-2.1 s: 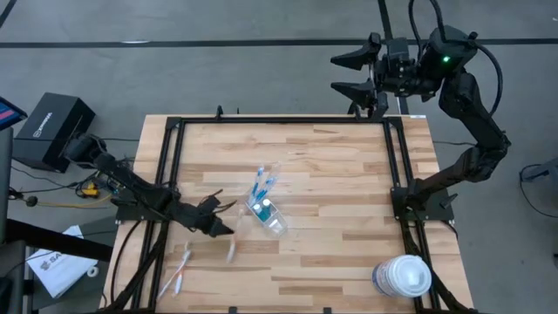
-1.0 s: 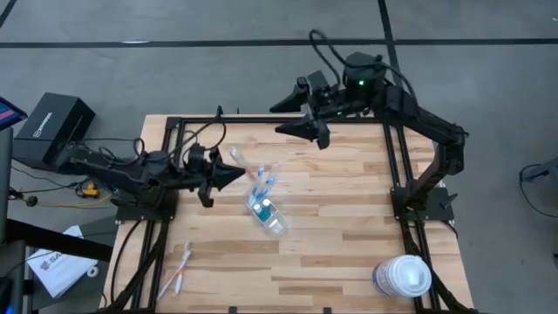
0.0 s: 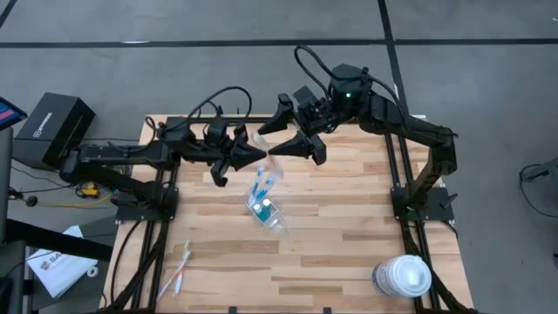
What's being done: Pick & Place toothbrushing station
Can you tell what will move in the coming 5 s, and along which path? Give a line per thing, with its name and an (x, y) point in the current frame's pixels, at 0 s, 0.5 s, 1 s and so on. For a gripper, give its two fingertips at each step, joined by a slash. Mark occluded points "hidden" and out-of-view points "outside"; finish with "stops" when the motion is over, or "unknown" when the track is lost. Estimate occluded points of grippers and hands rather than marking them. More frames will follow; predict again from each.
wrapped orange and white toothbrush: (269, 154) (267, 151) (266, 148) (274, 151) (276, 151) (277, 151) (279, 153) (282, 156) (284, 159) (293, 174) (295, 187)
robot's left gripper: (266, 155)/(266, 155) (264, 149)/(264, 149) (264, 149)/(264, 149) (275, 151)/(275, 151) (273, 150)/(273, 150) (273, 150)/(273, 150) (256, 134)/(254, 140) (208, 114)/(208, 120) (206, 119)/(206, 124) (218, 115)/(218, 119) (244, 128)/(245, 132)
robot's right gripper: (269, 151)/(258, 134) (268, 148)/(258, 131) (268, 145)/(258, 127) (268, 144)/(258, 127) (268, 142)/(260, 130) (264, 135)/(264, 134) (266, 128)/(266, 127) (262, 131)/(262, 130) (275, 139)/(275, 139) (289, 156)/(289, 156) (294, 171)/(294, 171)

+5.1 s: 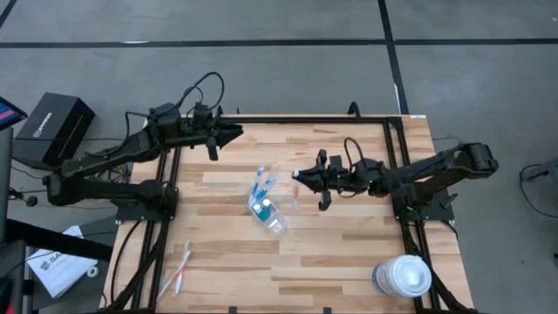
wrapped orange and white toothbrush: (296, 189) (289, 196) (282, 202) (277, 208) (277, 210) (277, 212) (277, 213) (280, 213) (282, 214) stops
robot's left gripper: (243, 128)/(244, 131) (227, 137)/(228, 141) (222, 145)/(223, 148) (222, 145)/(223, 148) (222, 145)/(223, 148) (222, 145)/(223, 148) (223, 146)/(223, 149) (222, 146)/(223, 149) (223, 147)/(223, 150) (223, 147)/(223, 150) (229, 183)/(229, 186)
robot's right gripper: (293, 175)/(293, 175) (272, 186)/(272, 186) (267, 191)/(267, 191) (272, 193)/(272, 192) (271, 196)/(271, 196) (270, 198)/(270, 197) (270, 201)/(270, 196) (271, 208)/(270, 198) (273, 211)/(270, 201) (281, 196)/(275, 184) (301, 170)/(296, 154)

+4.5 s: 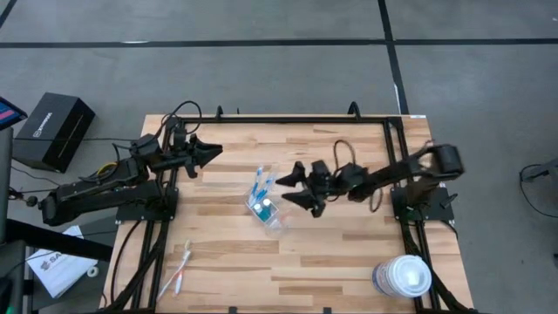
robot's left gripper: (223, 147)/(223, 150) (229, 183)/(229, 186) (214, 214)/(216, 215) (195, 241)/(199, 242) (191, 248)/(195, 249) (188, 249)/(193, 251) (185, 243)/(190, 245) (187, 247)/(191, 249) stops
robot's right gripper: (281, 196)/(275, 184) (301, 170)/(296, 154) (313, 178)/(308, 159) (332, 183)/(325, 162) (330, 178)/(322, 157) stops

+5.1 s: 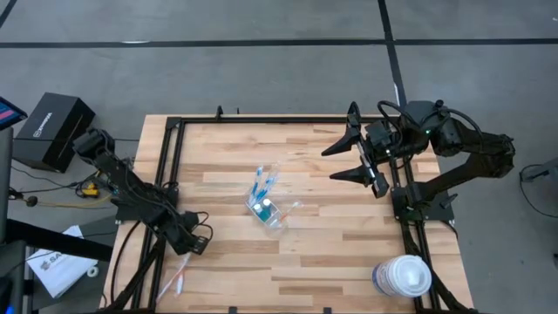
wrapped orange and white toothbrush: (175, 276) (198, 244) (219, 191) (212, 144) (227, 126) (252, 109) (261, 104) (262, 105) stops
orange and white toothbrush: (182, 270) (187, 266) (208, 252) stops
robot's left gripper: (191, 250)/(192, 250) (214, 223)/(214, 223) (216, 181)/(216, 181) (187, 135)/(187, 135) (210, 115)/(210, 115) (235, 92)/(235, 92) (263, 88)/(263, 88) stops
robot's right gripper: (329, 176)/(322, 155) (326, 159)/(320, 138) (326, 114)/(325, 95) (294, 100)/(298, 85) (262, 111)/(263, 94) (268, 113)/(267, 98) (269, 109)/(269, 94) (269, 109)/(268, 94) (267, 106)/(266, 92) (267, 104)/(266, 93) (267, 101)/(266, 98)

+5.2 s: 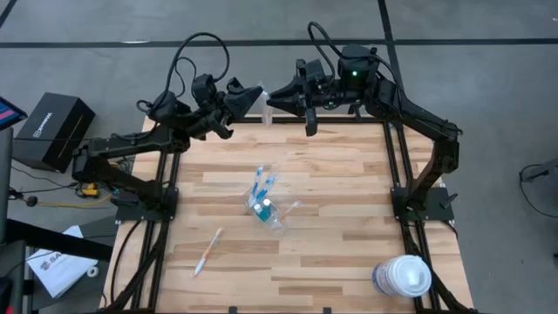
wrapped orange and white toothbrush: (266, 106) (268, 109) (269, 109) (271, 108) (276, 110) (276, 110) (276, 107) (276, 105) (287, 91) (302, 98) (293, 150)
robot's left gripper: (261, 89)/(261, 89) (261, 88)/(261, 88) (261, 91)/(261, 91) (265, 93)/(265, 93) (263, 88)/(263, 88) (262, 88)/(262, 88) (262, 89)/(262, 89) (262, 86)/(259, 91) (249, 87)/(249, 98) (240, 93)/(241, 102) (239, 98)/(240, 106)
robot's right gripper: (267, 101)/(266, 98) (269, 109)/(266, 97) (268, 106)/(267, 94) (268, 107)/(266, 97) (269, 110)/(266, 100) (269, 105)/(268, 101) (268, 102)/(268, 101) (269, 100)/(269, 100) (273, 91)/(273, 91) (290, 93)/(290, 93) (296, 145)/(296, 145)

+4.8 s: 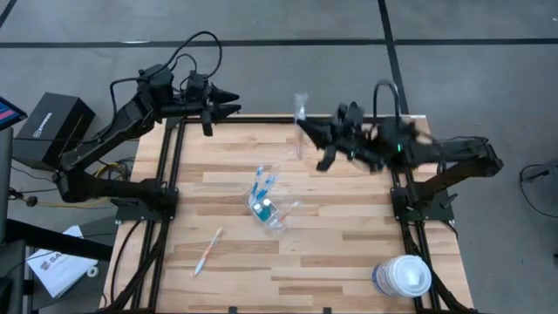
wrapped orange and white toothbrush: (300, 126) (282, 187) (291, 218) (285, 212) (277, 203) (273, 208) (269, 212) (268, 212) (267, 213) (268, 216) (269, 220)
robot's left gripper: (239, 98)/(241, 106) (240, 100)/(241, 108) (246, 121)/(246, 130) (244, 142)/(246, 150) (236, 152)/(239, 160) stops
robot's right gripper: (298, 117)/(298, 117) (279, 180)/(279, 180) (288, 215)/(288, 215) (282, 208)/(282, 208) (275, 195)/(275, 195) (270, 205)/(270, 205) (268, 206)/(268, 206) (267, 209)/(267, 207) (265, 211)/(268, 200) stops

